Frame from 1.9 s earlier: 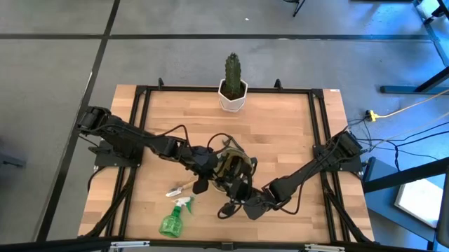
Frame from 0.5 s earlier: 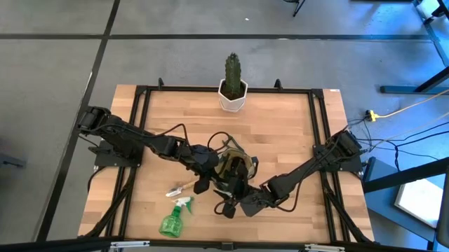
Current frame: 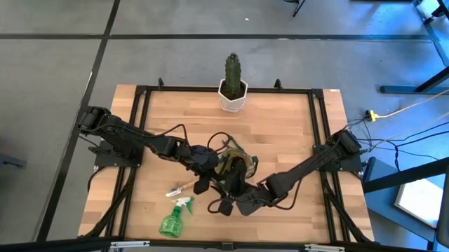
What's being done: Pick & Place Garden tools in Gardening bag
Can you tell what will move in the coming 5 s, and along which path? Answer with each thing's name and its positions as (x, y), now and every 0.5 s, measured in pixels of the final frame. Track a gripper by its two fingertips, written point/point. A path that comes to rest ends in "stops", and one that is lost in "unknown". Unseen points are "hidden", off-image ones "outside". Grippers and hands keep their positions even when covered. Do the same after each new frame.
robot's left gripper: (220, 181)/(220, 181) (220, 181)/(220, 181) (220, 180)/(220, 180) (220, 179)/(220, 179) (221, 180)/(220, 180) (219, 179)/(219, 180) (219, 179)/(219, 179) (220, 168)/(220, 173) (217, 173)/(217, 176) (227, 199)/(227, 199) (232, 206)/(233, 206)
robot's right gripper: (212, 185)/(216, 176) (212, 180)/(213, 175) (214, 181)/(214, 181) (218, 183)/(218, 183) (213, 190)/(215, 182) (212, 187)/(217, 175) (213, 187)/(218, 176) (218, 183)/(222, 173) (244, 160)/(247, 156) (266, 150)/(266, 149) (262, 157)/(262, 157)

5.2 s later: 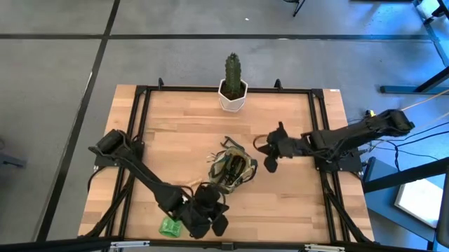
green and tan gardening bag: (232, 169) (232, 169) (232, 171) (234, 175) (235, 179) stops
robot's left gripper: (229, 207)/(229, 207) (230, 201)/(230, 201) (222, 194)/(222, 194) (216, 188)/(216, 188) (214, 186)/(214, 186) (201, 180)/(201, 180) (204, 164)/(204, 164) (223, 144)/(223, 144) (223, 132)/(223, 132) (232, 140)/(229, 145) (234, 140)/(231, 146)
robot's right gripper: (259, 150)/(259, 150) (251, 142)/(251, 142) (246, 157)/(246, 157) (248, 172)/(248, 172) (248, 182)/(248, 182) (251, 182)/(251, 182) (256, 175)/(255, 171) (258, 166)/(258, 159) (256, 149)/(258, 144) stops

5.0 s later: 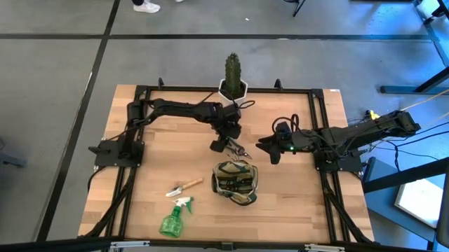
green-handled pruning shears: (235, 148) (235, 148) (235, 148) (235, 146) (236, 134) (240, 117) (242, 113) (243, 118) stops
robot's left gripper: (234, 140)/(231, 146) (234, 141)/(231, 147) (232, 141)/(229, 146) (227, 143)/(227, 144) (228, 133)/(228, 134) (231, 117)/(231, 118) (230, 116)/(231, 116) (231, 123)/(232, 124) stops
robot's right gripper: (256, 145)/(259, 141) (256, 145)/(259, 141) (256, 145)/(259, 140) (256, 144)/(259, 140) (256, 144)/(259, 140) (256, 144)/(258, 140) (258, 129)/(260, 128) (259, 119)/(261, 120) (254, 118)/(257, 120) (248, 119)/(251, 121) (247, 118)/(249, 120)

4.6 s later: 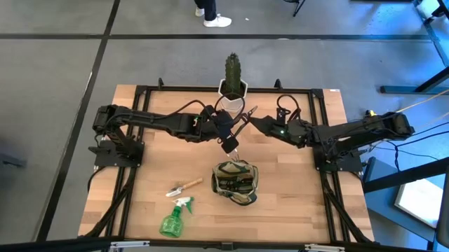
green-handled pruning shears: (244, 120) (244, 120) (245, 119) (244, 123) (243, 129) (240, 148) (256, 170) (259, 170) (257, 169) stops
robot's left gripper: (232, 125)/(233, 126) (232, 122)/(233, 123) (233, 123)/(234, 124) (233, 123)/(234, 124) (231, 126)/(233, 129) (237, 134)/(238, 138) (236, 161)/(236, 165) (251, 172)/(251, 175) (253, 170)/(253, 173) (253, 167)/(253, 172) (248, 166)/(249, 172)
robot's right gripper: (248, 118)/(251, 120) (246, 118)/(248, 120) (244, 116)/(245, 118) (242, 118)/(243, 119) (240, 128)/(241, 128) (242, 148)/(242, 147) (259, 167)/(258, 166) (260, 168)/(260, 167) (258, 166)/(257, 165) (257, 166)/(257, 165) (259, 170)/(258, 169)

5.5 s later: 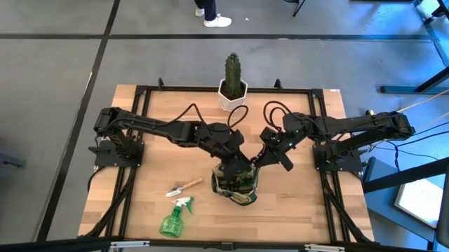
green-handled pruning shears: (255, 167) (254, 165) (253, 163) (249, 157) (245, 149) (253, 168) (266, 171) (284, 173) (288, 175) (287, 180) (282, 191)
robot's left gripper: (251, 163)/(252, 169) (252, 168)/(253, 172) (252, 169)/(252, 171) (250, 160)/(251, 162) (243, 149)/(245, 151) (254, 170)/(257, 172) (269, 166)/(272, 167) (289, 176)/(291, 179) (291, 180)/(292, 183) (289, 183)/(291, 185) (283, 193)/(285, 196)
robot's right gripper: (255, 166)/(255, 165) (254, 164)/(253, 163) (254, 165)/(253, 162) (258, 155)/(258, 150) (260, 155)/(262, 151) (268, 174)/(267, 168) (301, 182)/(294, 175) (301, 184)/(293, 177) (298, 186)/(291, 179) (292, 178)/(286, 171) (294, 180)/(287, 173)

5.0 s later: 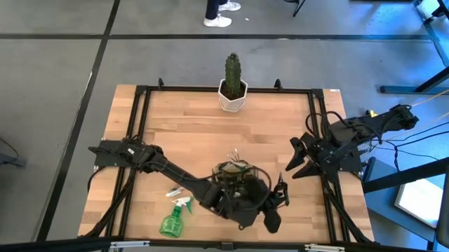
green-handled pruning shears: (282, 191) (285, 184) (288, 176) (289, 177) (290, 176) (292, 179) (295, 181) (295, 178) (295, 176) (294, 178) (291, 176)
robot's left gripper: (283, 193)/(285, 196) (285, 188)/(287, 191) (290, 182)/(292, 184) (291, 182)/(293, 184) (292, 180)/(294, 183) (292, 187)/(294, 189) (290, 191)/(295, 199) (283, 187)/(288, 193) (280, 173)/(286, 178) (276, 168)/(282, 174) (273, 170)/(280, 175)
robot's right gripper: (294, 180)/(287, 173) (295, 181)/(288, 174) (295, 181)/(287, 173) (293, 179)/(287, 172) (289, 178)/(285, 175) (288, 181)/(287, 179) (292, 185)/(291, 184) (292, 180)/(291, 178) (294, 175)/(292, 174) stops

